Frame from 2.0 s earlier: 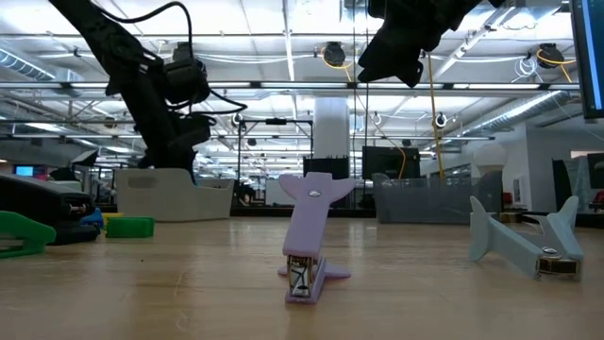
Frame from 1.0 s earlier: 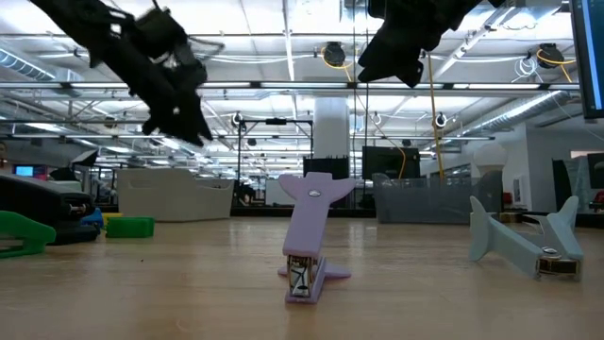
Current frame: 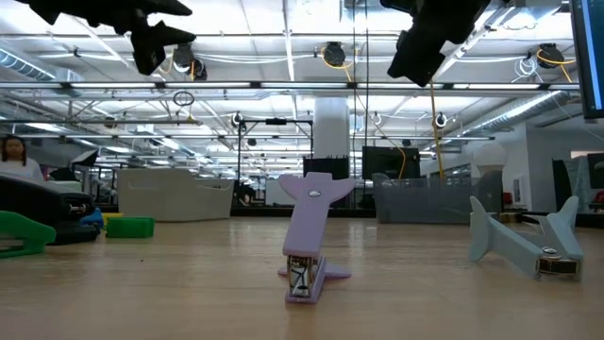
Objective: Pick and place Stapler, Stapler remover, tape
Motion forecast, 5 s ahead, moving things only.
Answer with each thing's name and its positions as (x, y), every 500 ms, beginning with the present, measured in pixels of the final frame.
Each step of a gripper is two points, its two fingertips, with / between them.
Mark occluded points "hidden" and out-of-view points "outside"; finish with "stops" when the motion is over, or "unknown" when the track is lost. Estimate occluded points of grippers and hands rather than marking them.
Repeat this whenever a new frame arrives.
light blue whale-tail stapler: (528, 242) (528, 242) (528, 242) (528, 242) (529, 241) (529, 239) (526, 238) (514, 237) (506, 236) (498, 231) (464, 204)
robot's left gripper: (195, 38)/(191, 15) (188, 10)/outside (185, 20)/outside (170, 27)/outside (166, 30)/outside (166, 29)/outside (166, 29)/outside (166, 29)/outside (166, 29)/outside (167, 30)/(155, 0) (172, 9)/outside
robot's right gripper: (400, 54)/(393, 72) (440, 43)/(423, 62) (501, 16)/(468, 38) (549, 105)/(504, 118) outside/(552, 187) (590, 215)/(527, 210) (570, 210)/(513, 205) (548, 206)/(508, 202) (540, 207)/(520, 205) (523, 203)/(521, 203) (499, 190)/(498, 190)

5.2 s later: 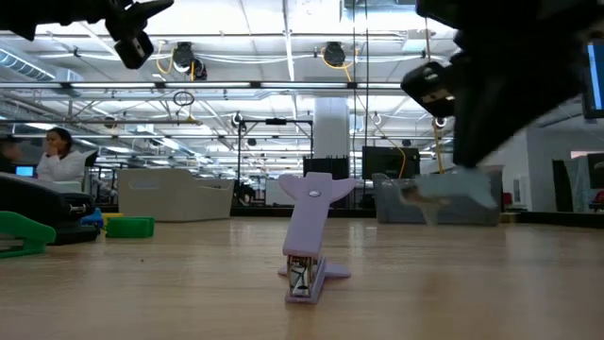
light blue whale-tail stapler: (447, 191) (331, 77) hidden hidden (261, 5) stops
robot's left gripper: (173, 2)/outside (176, 4)/outside (200, 26)/outside (226, 15)/outside (239, 15)/outside (256, 11)/outside (254, 29)/(255, 6) (252, 37)/(256, 16) (256, 32)/(258, 11) (257, 26)/(258, 9) (259, 17)/(259, 14)
robot's right gripper: (456, 157)/(456, 157) (338, 54)/(338, 54) outside outside outside stops

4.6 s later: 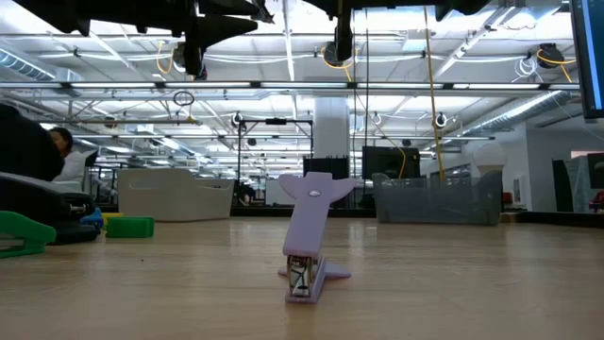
light blue whale-tail stapler: (261, 8) (262, 8) (257, 13) (250, 20) (244, 25) hidden hidden hidden hidden hidden hidden
robot's left gripper: (258, 23)/(259, 10) (259, 16)/(259, 15) (260, 15)/(260, 15) (259, 19)/(259, 19) (233, 37)/(233, 37) (130, 36)/(130, 36) outside outside outside outside outside
robot's right gripper: outside outside outside outside outside outside outside/(280, 1) stops

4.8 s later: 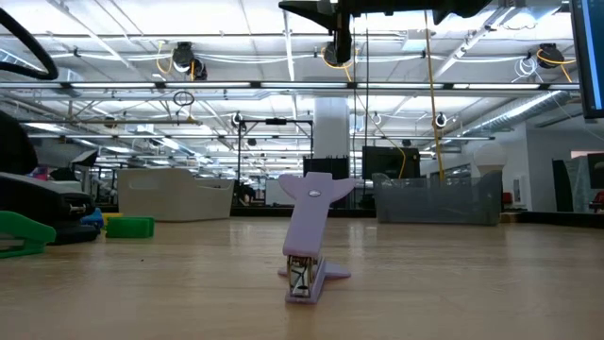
robot's left gripper: outside outside outside outside outside outside outside outside (142, 16)/(136, 1) (133, 46)/(127, 32) (131, 48)/(125, 35)
robot's right gripper: outside/(280, 3) outside/(280, 3) outside outside outside (365, 22)/(365, 72) (357, 104)/(363, 150) (331, 96)/(342, 155) (328, 102)/(342, 169) (325, 126)/(342, 188) (326, 121)/(344, 184)

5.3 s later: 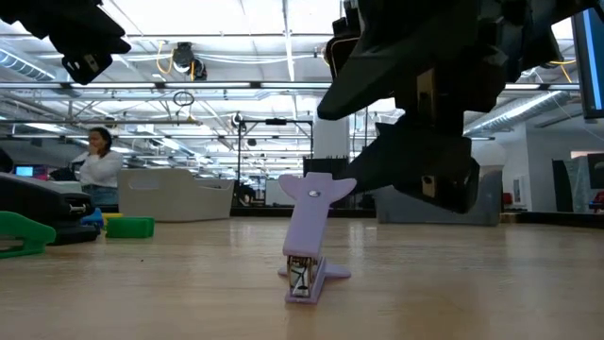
purple whale-tail stapler: (311, 236) (311, 236) (311, 236) (299, 232) (281, 221) (231, 104) (228, 56) (240, 51) (244, 57) (247, 65) (248, 70)
robot's left gripper: (132, 48)/(126, 35) (134, 49)/(129, 36) (134, 50)/(129, 37) (134, 50)/(129, 37) (133, 49)/(127, 36) (128, 59)/(122, 45) (171, 1)/outside (226, 32)/(225, 19) (231, 41)/(231, 27) (244, 45)/(244, 32) (244, 50)/(245, 37)
robot's right gripper: (320, 114)/(338, 178) (319, 159)/(340, 220) (305, 154)/(327, 222) (298, 161)/(309, 195) (295, 182)/(296, 183) (249, 62)/(249, 63) (245, 47)/(245, 47) (254, 34)/(254, 34) (258, 50)/(258, 50) (260, 56)/(260, 56) (260, 56)/(260, 56)

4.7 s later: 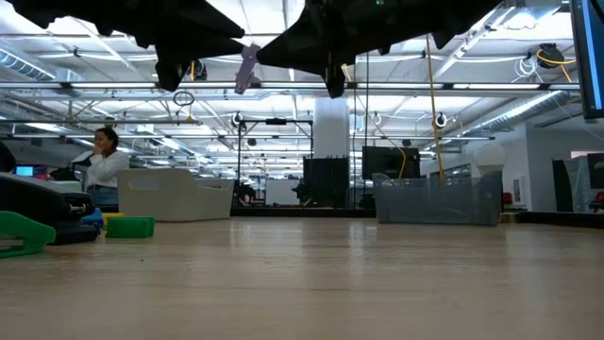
purple whale-tail stapler: (248, 68) (249, 71) (249, 73) (248, 70) (248, 70) (242, 72) (213, 70) (184, 69) hidden hidden hidden
robot's left gripper: (244, 47)/(245, 34) (242, 48)/(243, 35) (241, 63)/(242, 51) (245, 53)/(246, 40) (251, 62)/(252, 50) (252, 61)/(253, 55) (250, 64)/(250, 63) (221, 71)/(221, 71) outside outside outside
robot's right gripper: (260, 55)/(260, 55) (262, 64)/(262, 64) (261, 59)/(261, 59) (260, 56)/(260, 56) (260, 56)/(260, 56) (260, 57)/(260, 57) (260, 53)/(262, 61) (285, 79)/(286, 101) (299, 103)/(301, 120) (332, 76)/(333, 86) (402, 64)/(399, 76)

